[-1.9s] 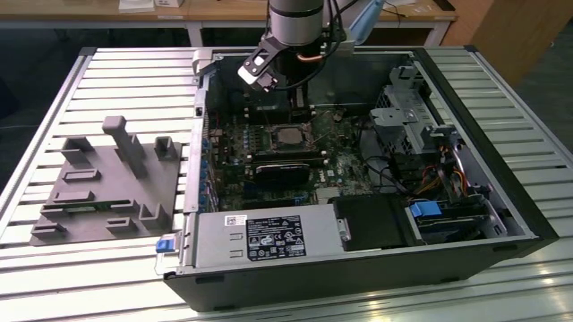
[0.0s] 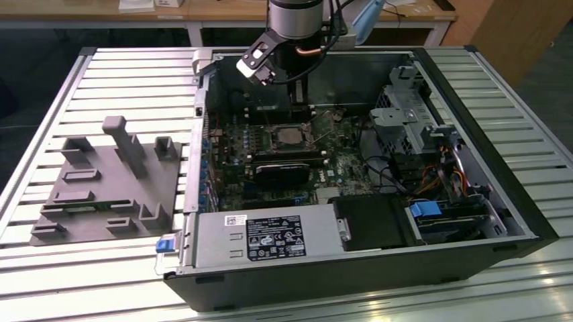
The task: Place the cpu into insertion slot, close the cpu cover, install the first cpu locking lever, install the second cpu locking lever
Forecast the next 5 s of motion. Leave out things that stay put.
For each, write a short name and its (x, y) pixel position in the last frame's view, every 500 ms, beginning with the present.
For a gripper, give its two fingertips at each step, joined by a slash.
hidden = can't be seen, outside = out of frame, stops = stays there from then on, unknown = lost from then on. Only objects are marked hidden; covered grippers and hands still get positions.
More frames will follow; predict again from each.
gripper: (298, 117)/(298, 117) (300, 117)/(300, 117) (307, 117)/(307, 117) (314, 116)/(314, 116) (322, 116)/(322, 116) (332, 116)/(331, 116) (340, 116)/(340, 116) (344, 116)/(344, 116) (344, 117)/(344, 117) (344, 120)/(344, 120) (343, 122)/(343, 122)

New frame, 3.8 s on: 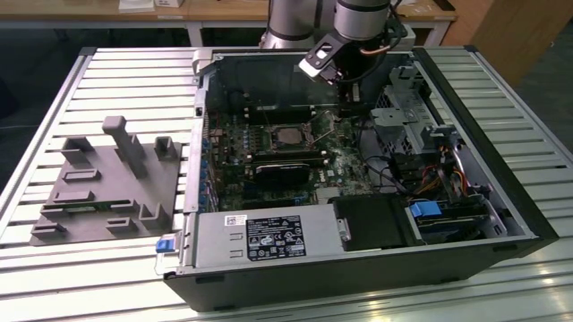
metal CPU locking lever: (323, 135) (323, 135) (323, 135) (322, 135) (321, 134) (320, 133) (319, 133) (317, 132) (314, 132) (311, 131) (308, 131)
gripper: (344, 116)/(344, 116) (344, 119)/(344, 119) (344, 121)/(344, 121) (343, 122)/(343, 122) (340, 123)/(340, 122) (333, 123)/(333, 123) (328, 123)/(328, 123) (328, 123)/(328, 123) (320, 124)/(320, 124) (313, 124)/(313, 124) (309, 124)/(309, 124)

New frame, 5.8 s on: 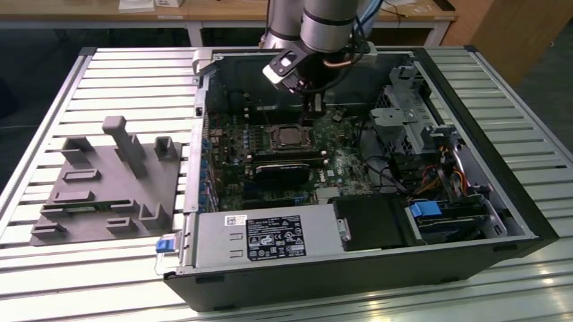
gripper: (308, 125)/(308, 125) (305, 126)/(305, 126) (302, 127)/(302, 127) (298, 128)/(298, 128) stops

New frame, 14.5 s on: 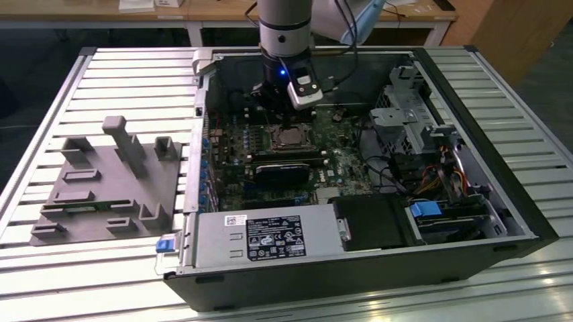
gripper: (289, 127)/(288, 127) (288, 126)/(288, 126) (288, 123)/(288, 123) (289, 119)/(289, 119) (289, 116)/(289, 116) (289, 116)/(289, 116) (285, 117)/(285, 117) (285, 117)/(285, 117) (282, 117)/(282, 117) (277, 117)/(277, 117) (272, 117)/(272, 117)

